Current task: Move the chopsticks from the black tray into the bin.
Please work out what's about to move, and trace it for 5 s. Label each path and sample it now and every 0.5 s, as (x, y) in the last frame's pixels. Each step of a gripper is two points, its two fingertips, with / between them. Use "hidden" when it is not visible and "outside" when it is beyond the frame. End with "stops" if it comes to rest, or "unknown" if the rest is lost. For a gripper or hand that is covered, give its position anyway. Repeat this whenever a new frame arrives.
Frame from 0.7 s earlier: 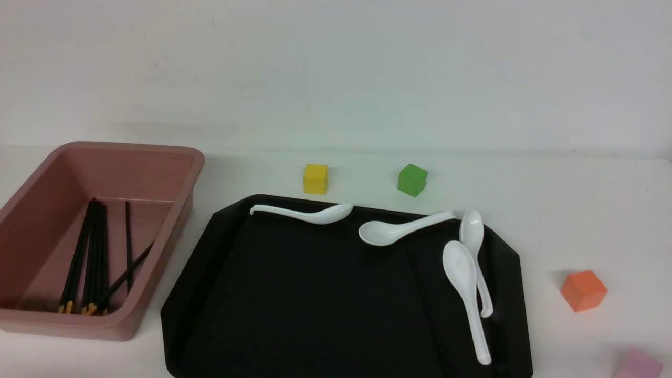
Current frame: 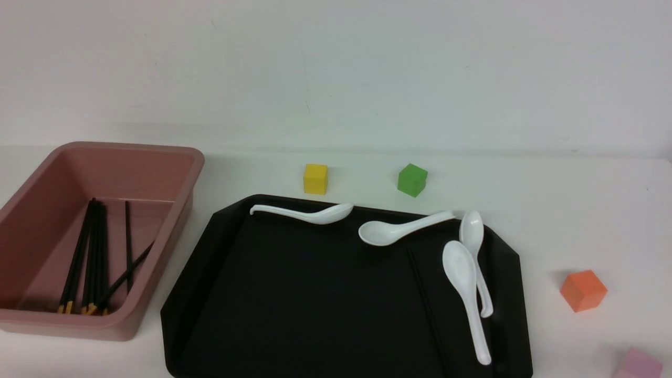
black chopsticks: (426, 312) (426, 312) (426, 312) (426, 312) (426, 312) (426, 312) (426, 312) (426, 312) (286, 242) (146, 172) (71, 188)
robot's right gripper: outside outside outside outside outside outside/(473, 376) (439, 353)/(465, 343) (442, 357)/(454, 353) (419, 352)/(429, 349) (169, 200)/(180, 199) (65, 211)/(79, 208)

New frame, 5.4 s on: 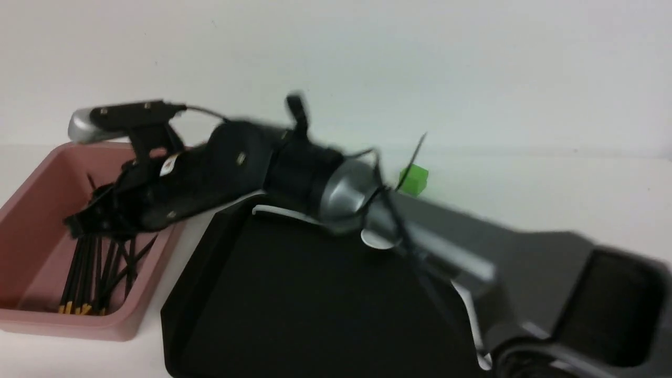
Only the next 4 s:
robot's right gripper: (94, 222)/(114, 215) (287, 34)/(287, 34) (614, 222)/(614, 222) (614, 324)/(615, 323) (620, 319)/(622, 316) (669, 325)/outside outside outside outside

